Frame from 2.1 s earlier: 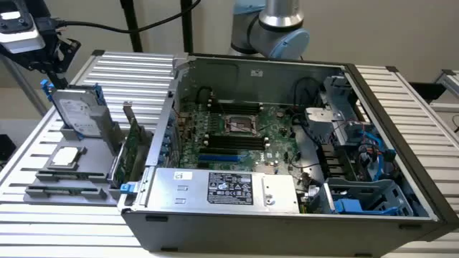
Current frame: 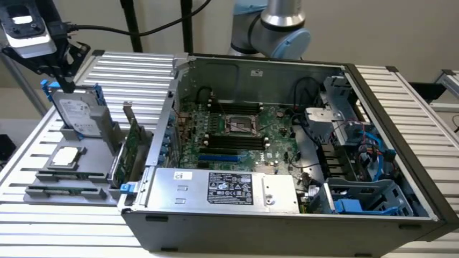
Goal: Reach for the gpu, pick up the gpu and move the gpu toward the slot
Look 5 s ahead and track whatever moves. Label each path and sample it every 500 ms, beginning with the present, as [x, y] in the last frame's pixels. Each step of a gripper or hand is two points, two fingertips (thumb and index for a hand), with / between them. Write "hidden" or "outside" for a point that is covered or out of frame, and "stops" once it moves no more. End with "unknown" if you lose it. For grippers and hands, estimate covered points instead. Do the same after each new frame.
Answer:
black two-finger gripper: [67, 93]/[72, 92] [78, 98]/[84, 96] [88, 102]/[94, 101] [93, 107]/[99, 105] [96, 111]/[102, 110] [99, 115]/[104, 113] [99, 116]/[105, 115] [100, 117]/[105, 115] stops

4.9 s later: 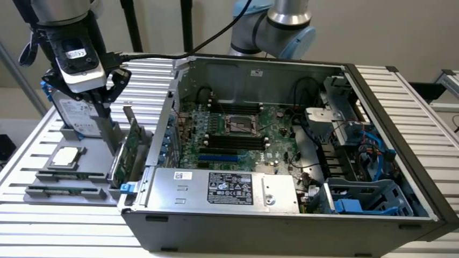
black two-finger gripper: [102, 118]/[108, 117] [98, 120]/[113, 118] [97, 123]/[116, 121] [98, 126]/[117, 125] [100, 130]/[118, 129] [102, 134]/[120, 133] [103, 138]/[122, 135] [103, 140]/[123, 138] [104, 143]/[124, 141] [105, 146]/[125, 145] [106, 149]/[126, 148]

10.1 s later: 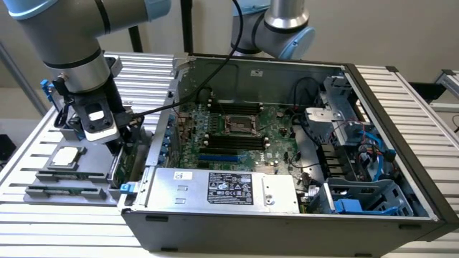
green graphics card: [126, 150] [125, 150] [124, 150] [124, 150] [124, 150] [123, 150] [122, 149] [122, 148] [121, 146] [120, 144] [119, 141]
black two-finger gripper: [115, 153]/[126, 152] [115, 154]/[126, 152] [115, 154]/[125, 153] [115, 154]/[125, 153] [115, 154]/[125, 153] [115, 153]/[125, 152] [114, 152]/[124, 151] [113, 151]/[123, 150] [112, 150]/[122, 149] [111, 147]/[121, 146] [110, 145]/[120, 143]

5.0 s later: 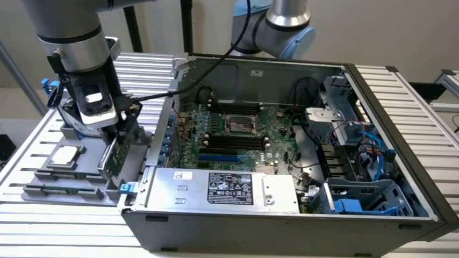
green graphics card: [119, 141] [118, 135] [116, 129] [115, 123] [120, 116] [128, 109] [135, 101] [144, 95] [157, 92] [170, 89] [184, 87]
black two-finger gripper: [110, 145]/[120, 143] [109, 137]/[120, 135] [108, 129]/[119, 128] [107, 121]/[118, 120] [113, 111]/[125, 110] [121, 100]/[133, 100] [128, 89]/[141, 90] [138, 81]/[151, 83] [152, 79]/[165, 81] [166, 76]/[179, 79] [182, 76]/[194, 78]
human hand: outside outside outside outside outside outside outside outside outside [123, 24]/[122, 30] [151, 25]/[150, 32]

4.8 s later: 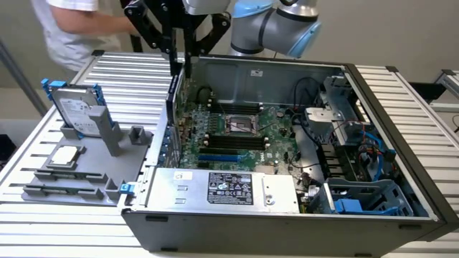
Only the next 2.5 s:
green graphics card: [178, 87] [194, 86] [210, 86] [226, 86] [237, 87] [249, 87]
black two-finger gripper: [176, 76]/[188, 78] [191, 76]/[203, 79] [206, 77]/[218, 79] [221, 79]/[233, 80] [232, 79]/[245, 80] [244, 78]/[257, 80]
human hand: [151, 25]/[150, 32] outside outside [396, 13]/[393, 24] outside outside

